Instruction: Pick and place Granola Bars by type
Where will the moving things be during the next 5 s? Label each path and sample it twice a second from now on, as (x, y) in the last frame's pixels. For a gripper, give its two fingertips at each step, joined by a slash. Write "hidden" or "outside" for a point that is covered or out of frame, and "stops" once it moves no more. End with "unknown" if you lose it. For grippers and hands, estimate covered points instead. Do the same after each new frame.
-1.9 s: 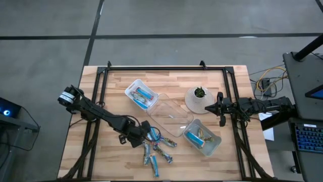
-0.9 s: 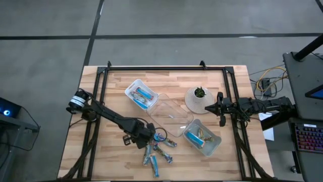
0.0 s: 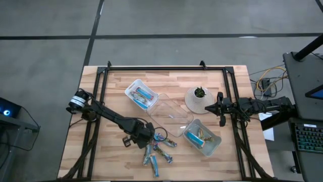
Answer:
left gripper: (143, 145)/(149, 136) (141, 144)/(147, 136) (139, 143)/(146, 135) (137, 142)/(145, 134) (137, 142)/(144, 134) (136, 140)/(144, 132) (134, 140)/(142, 132) (133, 140)/(141, 133) (133, 140)/(140, 133) (134, 139)/(139, 134) (135, 139)/(138, 136)

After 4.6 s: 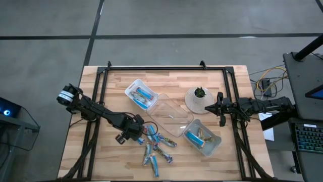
blue granola bar: (137, 138) (137, 139) (137, 139) (137, 139) (140, 139) (155, 119) (164, 109) (168, 105) (167, 103) (164, 106) (163, 107)
left gripper: (134, 139)/(139, 135) (135, 139)/(138, 136) (135, 139)/(138, 136) (136, 139)/(138, 136) (138, 138)/(140, 135) (150, 120)/(150, 117) (161, 113)/(159, 110) (166, 109)/(163, 107) (165, 108)/(163, 106) (163, 110)/(161, 108) (163, 111)/(159, 108)

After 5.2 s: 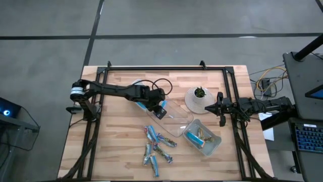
left gripper: (163, 111)/(159, 108) (165, 111)/(157, 107) (164, 110)/(156, 105) (157, 112)/(152, 105) (144, 133)/(149, 125) (144, 145)/(150, 137) (144, 151)/(152, 144) (145, 155)/(153, 149) (144, 156)/(152, 151) stops

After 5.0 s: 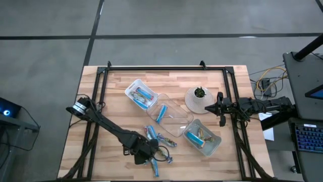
left gripper: (143, 157)/(151, 153) (143, 157)/(152, 152) (143, 156)/(152, 152) (143, 155)/(152, 152) (143, 156)/(152, 152) (143, 156)/(151, 152) (143, 154)/(151, 151) (143, 154)/(151, 151) (143, 153)/(148, 151) (143, 153)/(147, 151) (144, 150)/(148, 149)

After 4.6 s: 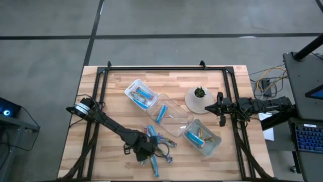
nut granola bar in clear wrapper: (144, 154) (147, 151) (152, 146) (157, 141) (164, 136) (173, 131) (176, 129) (175, 129) (174, 129) (173, 128) (168, 125)
left gripper: (143, 153)/(146, 151) (145, 150)/(148, 148) (149, 145)/(152, 143) (153, 141)/(155, 138) (159, 137)/(160, 135) (168, 136)/(168, 133) (172, 135)/(170, 132) (171, 135)/(170, 132) (170, 135)/(169, 132) (169, 134)/(168, 131) (165, 131)/(163, 128)

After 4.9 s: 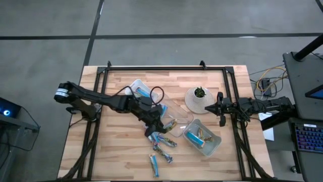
nut granola bar in clear wrapper: (169, 126) (166, 121) (163, 115) (159, 110) (161, 113) (178, 117) (191, 126) (196, 133) (199, 138) (201, 134) (200, 134)
left gripper: (166, 132)/(164, 129) (163, 128)/(162, 125) (160, 122)/(158, 119) (156, 115)/(154, 112) (159, 118)/(157, 115) (176, 122)/(175, 119) (189, 130)/(188, 127) (194, 136)/(194, 133) (194, 138)/(196, 135) (196, 134)/(197, 131) (194, 135)/(198, 129)

